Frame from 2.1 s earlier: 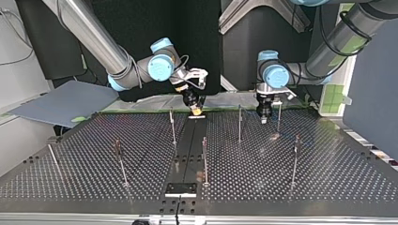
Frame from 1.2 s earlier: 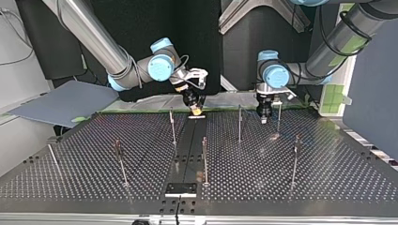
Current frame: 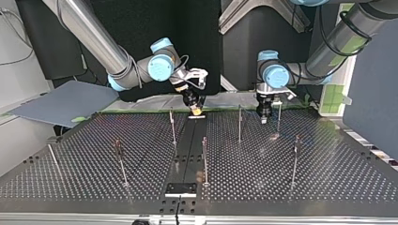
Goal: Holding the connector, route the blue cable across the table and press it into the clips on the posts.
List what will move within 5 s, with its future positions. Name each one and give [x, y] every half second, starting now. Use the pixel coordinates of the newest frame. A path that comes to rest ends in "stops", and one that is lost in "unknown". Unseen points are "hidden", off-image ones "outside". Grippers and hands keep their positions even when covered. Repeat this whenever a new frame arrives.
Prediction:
robot's left gripper: [264, 123] [264, 123] [264, 123] [264, 123] [263, 119] [261, 114] [261, 114] [261, 113] [254, 107] [258, 108] [262, 116]
robot's right gripper: [198, 109] [198, 109] [198, 109] [198, 109] [197, 109] [197, 109] [201, 104] [200, 94] [200, 93] [197, 102] [197, 105]

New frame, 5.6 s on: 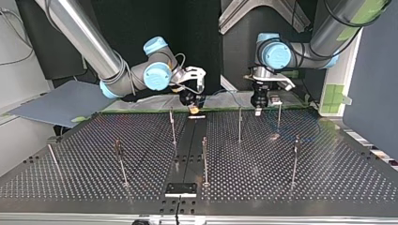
blue cable with connector: [273, 117] [271, 119] [269, 121] [269, 122] [268, 124] [267, 126] [269, 128] [269, 129] [269, 127] [269, 123] [267, 122]
robot's left gripper: [258, 115] [259, 119] [257, 121] [256, 124] [259, 128] [264, 133] [270, 136] [271, 136] [268, 128] [259, 114] [246, 112]
robot's right gripper: [195, 106] [191, 109] [189, 113] [185, 117] [183, 121] [188, 124] [189, 127] [191, 126] [194, 124] stops

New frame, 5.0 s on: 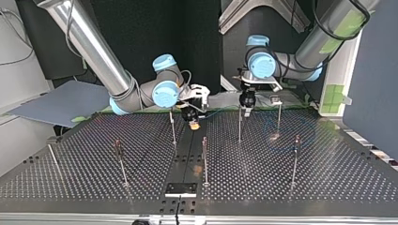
robot's left gripper: [246, 112] [250, 107] [241, 102] [225, 102] [223, 113] [222, 119] [221, 119] [220, 123] [218, 121] [220, 120] [219, 127]
robot's right gripper: [196, 122] [195, 121] [194, 122] [193, 122] [190, 122] [190, 122] [190, 122] [190, 122] [191, 122] [190, 121] [189, 127]

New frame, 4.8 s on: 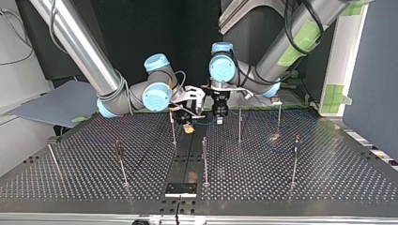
blue cable with connector: [264, 123] [263, 124] [262, 124] [261, 126] [261, 127] [259, 128] [257, 130] [255, 132] [252, 134] [249, 137] [248, 138]
robot's left gripper: [220, 123] [223, 132] [225, 135] [233, 135] [234, 139] [226, 143] [231, 155] [234, 163] [239, 170] [238, 173] [242, 173]
robot's right gripper: [190, 125] [185, 131] [182, 129] [181, 130] [177, 133] [172, 136] [171, 137] [166, 140] [165, 144] [156, 157] [148, 159]

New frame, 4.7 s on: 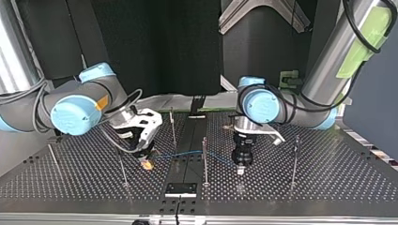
blue cable with connector: [248, 138] [248, 138] [248, 136] [247, 132] [247, 130] [246, 128] [245, 127] stops
robot's left gripper: [241, 173] [240, 171] [238, 162] [231, 148] [227, 138] [219, 125] [201, 129] [189, 131] [182, 142] [181, 148] [181, 153]
robot's right gripper: [151, 159] [148, 159] [149, 157] [149, 155] [148, 155] [148, 155] [143, 156] [142, 150] stops

